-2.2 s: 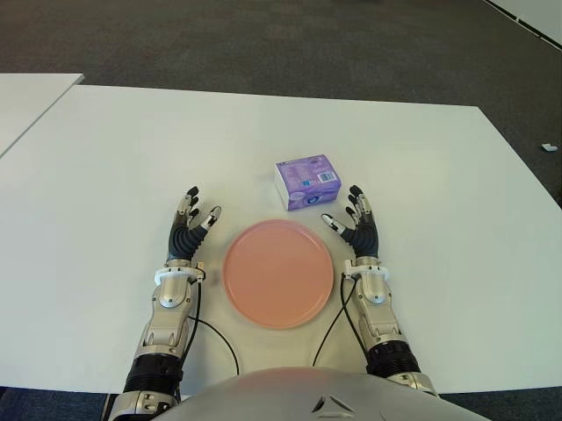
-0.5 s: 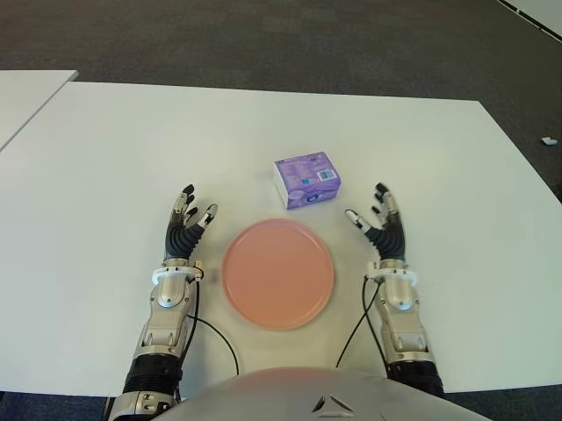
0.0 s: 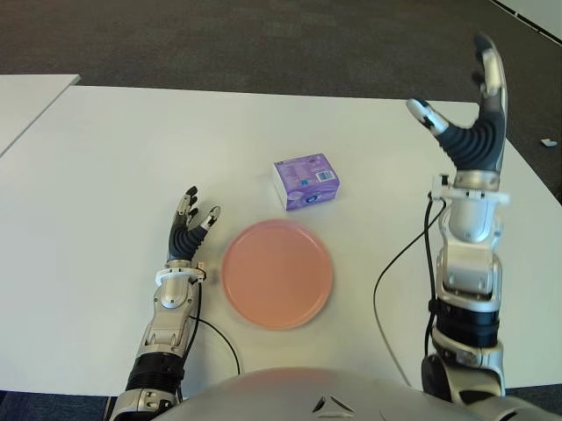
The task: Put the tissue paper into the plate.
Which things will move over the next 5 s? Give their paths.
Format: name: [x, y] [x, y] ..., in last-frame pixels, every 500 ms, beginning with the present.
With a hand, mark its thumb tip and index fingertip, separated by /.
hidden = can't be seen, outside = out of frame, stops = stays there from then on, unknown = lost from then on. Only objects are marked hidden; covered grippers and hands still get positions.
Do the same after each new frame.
left robot hand: [218, 208]/[191, 190] [216, 206]/[188, 189] [220, 206]/[193, 189] [216, 203]/[189, 187] [216, 200]/[189, 186] stops
right robot hand: [408, 102]/[479, 36] [357, 126]/[394, 39] [328, 139]/[335, 57] [306, 193]/[292, 142] [310, 199]/[295, 154] [311, 201]/[299, 162] [313, 201]/[300, 162] [314, 200]/[301, 161] [312, 201]/[299, 161] [304, 207]/[292, 164] [302, 210]/[286, 167]

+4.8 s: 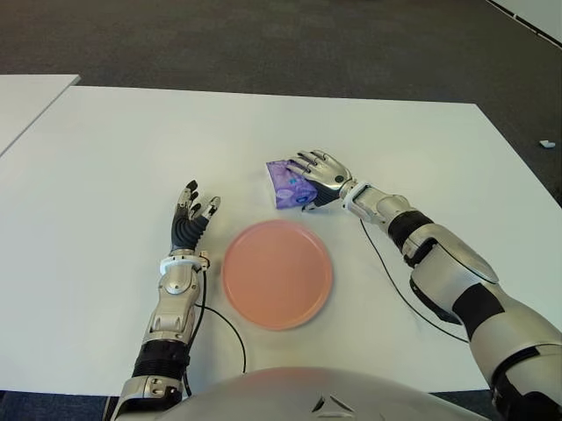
purple tissue pack: [297, 182] [296, 184] [296, 184] [299, 185] [302, 185] [303, 184] [305, 177] [308, 171] [303, 169] [297, 168] [288, 187]
right robot hand: [302, 210]/[286, 167] [301, 210]/[285, 168] [301, 210]/[286, 168] [301, 209]/[291, 167] [300, 208]/[297, 167] [300, 204]/[301, 166] [301, 198]/[306, 158] [302, 191]/[310, 151] [296, 193]/[308, 147] [289, 198]/[304, 144] [282, 220]/[293, 160]

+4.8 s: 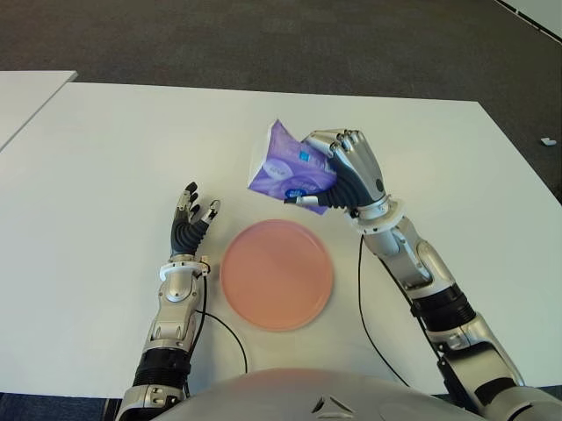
purple tissue pack: [293, 168] [279, 215] [284, 243] [283, 248] [282, 250] [283, 253] stops
right robot hand: [284, 201]/[302, 142] [278, 248]/[279, 187] [284, 270]/[275, 218] [283, 272]/[271, 224] [284, 278]/[269, 228] [284, 287]/[270, 232] [286, 284]/[259, 215] [311, 254]/[304, 198] [337, 224]/[350, 181] [362, 194]/[395, 164] [358, 204]/[393, 187]

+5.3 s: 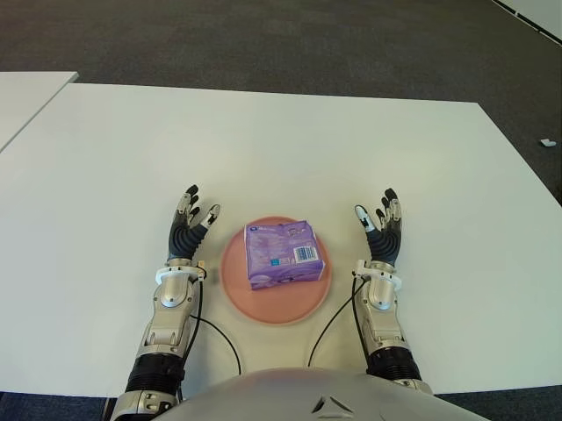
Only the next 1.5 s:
right robot hand: [357, 207]/[390, 192] [344, 214]/[374, 196] [342, 213]/[371, 194] [339, 212]/[367, 193]

